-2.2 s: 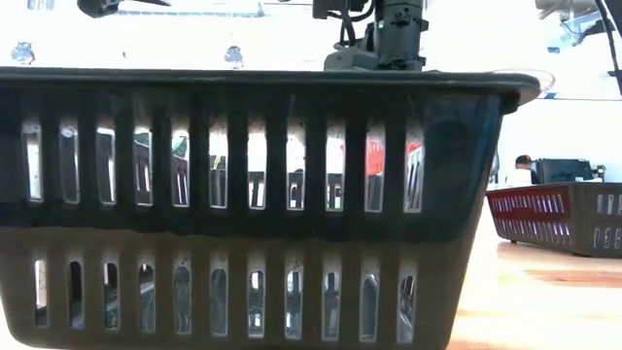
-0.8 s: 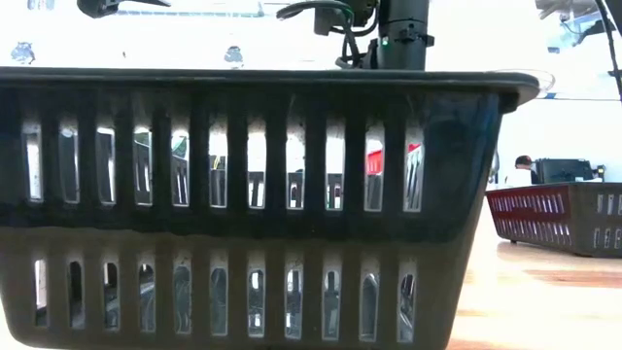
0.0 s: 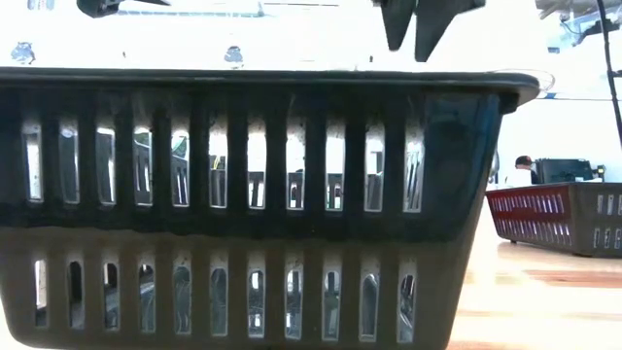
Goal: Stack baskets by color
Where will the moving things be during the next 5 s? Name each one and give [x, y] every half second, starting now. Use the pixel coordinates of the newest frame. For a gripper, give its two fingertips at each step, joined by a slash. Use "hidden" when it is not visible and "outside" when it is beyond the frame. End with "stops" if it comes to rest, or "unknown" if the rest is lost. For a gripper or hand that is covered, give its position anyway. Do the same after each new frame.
black slotted basket: [257, 208] [257, 208] [257, 208] [257, 208] [257, 208] [302, 186] [386, 166] [478, 147] [570, 128] [570, 163] [570, 197]
right gripper: [394, 51]/[421, 61] outside [367, 19]/[431, 56] [344, 94]/[408, 116] [336, 172]/[379, 187] [366, 181]/[409, 180] [439, 162]/[472, 160] [520, 140]/[540, 141] [601, 119]/[608, 122] [565, 94]/[582, 101] [529, 70]/[555, 80]

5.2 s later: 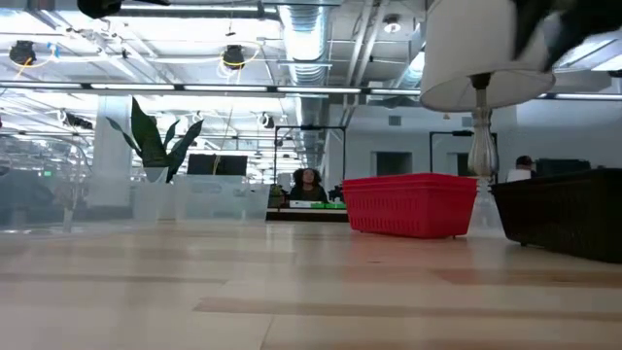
stack of red baskets: [410, 205] [410, 205] [410, 205] [405, 205] [375, 202] [358, 202] stops
left gripper: [172, 5]/[163, 1] [170, 7]/[161, 2] [166, 11]/[158, 5] [164, 13]/[156, 7] [161, 11]/[153, 5] [158, 8]/[151, 3] outside outside outside outside outside
right gripper: [515, 60]/[544, 71] [408, 144]/[425, 152] [380, 175]/[397, 179] [372, 199]/[389, 196] [316, 123]/[337, 140] [296, 74]/[323, 103] outside outside outside outside outside

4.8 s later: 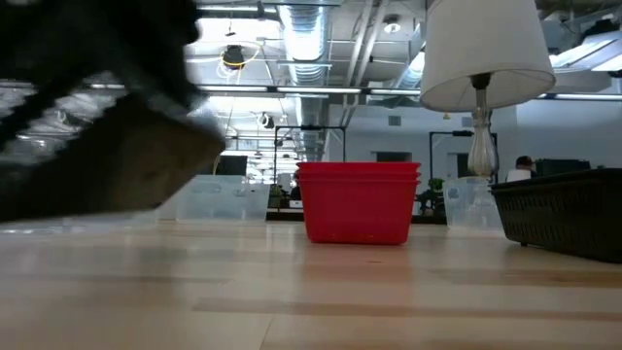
black slotted basket: [92, 112] [245, 51] [357, 121] [486, 173] [505, 222] [505, 222] [498, 221] [490, 220] [482, 220] [485, 117] [503, 95]
right gripper: outside outside outside [520, 151]/[535, 144] [365, 39]/[377, 31] outside outside outside [520, 190]/[539, 193] [523, 78]/[539, 81] [537, 38]/[553, 43]

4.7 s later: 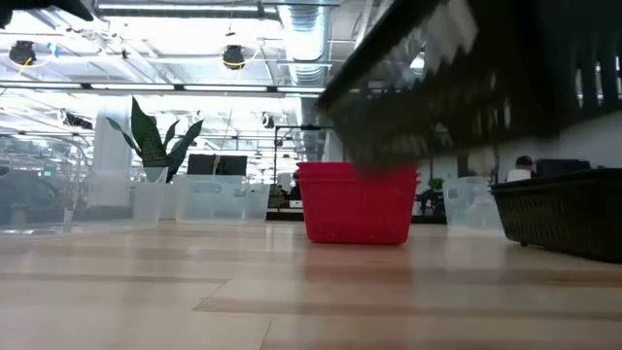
black slotted basket: [486, 76] [515, 108] [544, 141] [567, 174] [570, 202] stops
clear plastic bin: [72, 190] [72, 190] [72, 190] [72, 190] [72, 190] [72, 190] [72, 190] [72, 190] [74, 190] [83, 180] [107, 182]
left gripper: [93, 19]/[86, 14] [97, 20]/[90, 14] [102, 21]/[94, 15] [105, 21]/[97, 16] [104, 21]/[97, 16] [99, 32]/[95, 28] [87, 87]/[99, 85] [75, 141]/[103, 142] [64, 187]/[98, 190] [73, 215]/[113, 208] [131, 189]/[168, 164]
right gripper: [525, 34]/[539, 37] [546, 41]/[563, 46] [566, 48]/[586, 56] [588, 59]/[608, 68] [601, 72]/[616, 80] [569, 40]/[591, 56] [547, 29]/[570, 47] [526, 17]/[548, 37] [529, 12]/[549, 32] [536, 6]/[555, 25] [528, 2]/[543, 18]

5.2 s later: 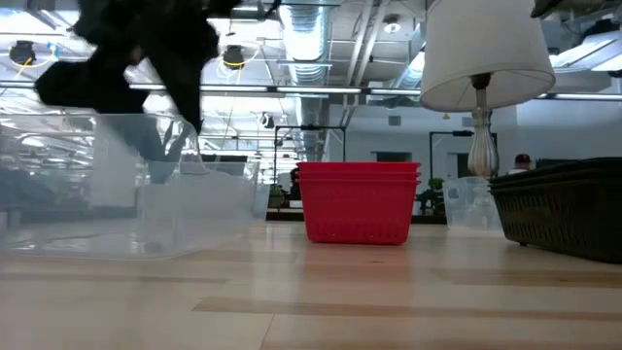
clear plastic bin: [222, 199] [222, 199] [222, 199] [222, 199] [222, 199] [212, 199] [230, 198] [235, 198] stops
left gripper: [167, 167]/[199, 134] [184, 153]/[206, 132] [201, 138]/[213, 130] [205, 152]/[210, 155] [198, 191]/[206, 189] [201, 194]/[211, 192] [216, 190]/[227, 188] [243, 123]/[252, 128] outside outside outside
right gripper: [520, 0]/[533, 17] [496, 10]/[511, 28] [472, 20]/[490, 40] [470, 19]/[488, 42] [469, 9]/[487, 32] [468, 4]/[484, 28] [459, 7]/[475, 30] [387, 19]/[411, 54] [327, 72]/[340, 93] [284, 120]/[290, 127] [273, 176]/[280, 177]

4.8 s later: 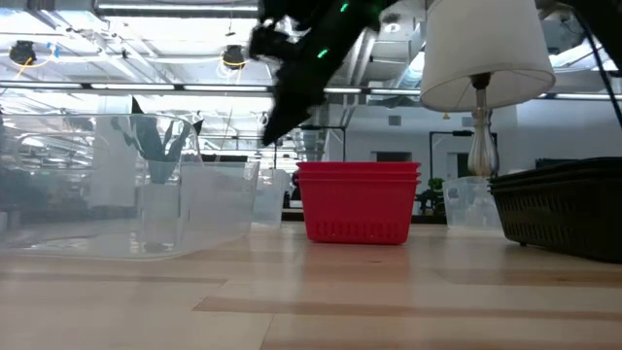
clear plastic bin: [235, 198] [236, 198] [253, 197] [271, 172] [253, 112] [235, 53] [212, 37] [187, 49] [160, 61] [132, 71] [115, 78]
right gripper: [262, 143]/[267, 145] [275, 191]/[282, 193] [273, 191]/[278, 194] [276, 195]/[282, 198] outside outside outside [179, 14]/[189, 24] [188, 34]/[200, 44] [203, 69]/[218, 76] [212, 89]/[229, 95]

